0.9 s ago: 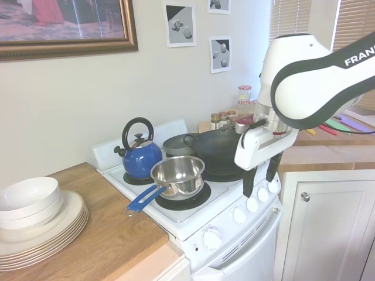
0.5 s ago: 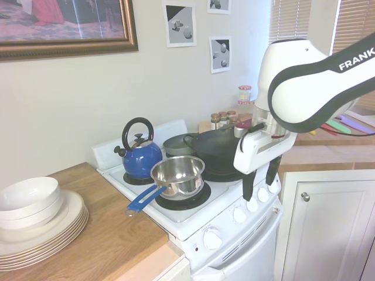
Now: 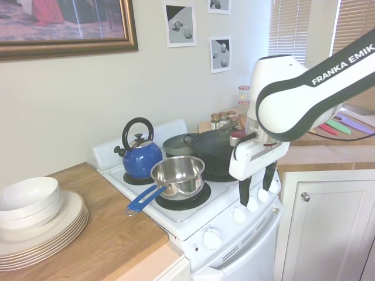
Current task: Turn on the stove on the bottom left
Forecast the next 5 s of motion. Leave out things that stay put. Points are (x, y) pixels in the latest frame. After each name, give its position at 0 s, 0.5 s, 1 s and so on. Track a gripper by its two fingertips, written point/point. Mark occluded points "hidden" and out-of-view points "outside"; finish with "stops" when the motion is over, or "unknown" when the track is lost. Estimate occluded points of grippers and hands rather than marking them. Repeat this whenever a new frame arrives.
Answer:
gripper: (265, 189)/(247, 202) (260, 194)/(242, 205) (256, 197)/(239, 207) (254, 199)/(241, 207) (250, 201)/(244, 204) (246, 203)/(246, 203) (247, 208)/(247, 208) (244, 208)/(244, 208) (243, 209)/(243, 209) (241, 209)/(241, 209) (239, 212)/(239, 212)

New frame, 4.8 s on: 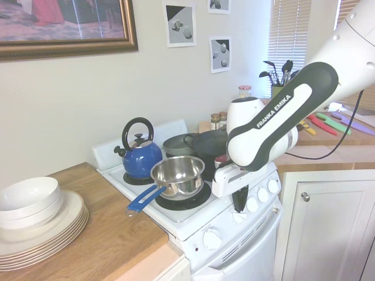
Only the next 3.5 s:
gripper: (239, 210)/(239, 210) (238, 213)/(238, 213) (238, 218)/(238, 218) (239, 223)/(239, 223) (240, 225)/(240, 225) (231, 225)/(231, 225) (247, 216)/(247, 216) (254, 215)/(253, 216)

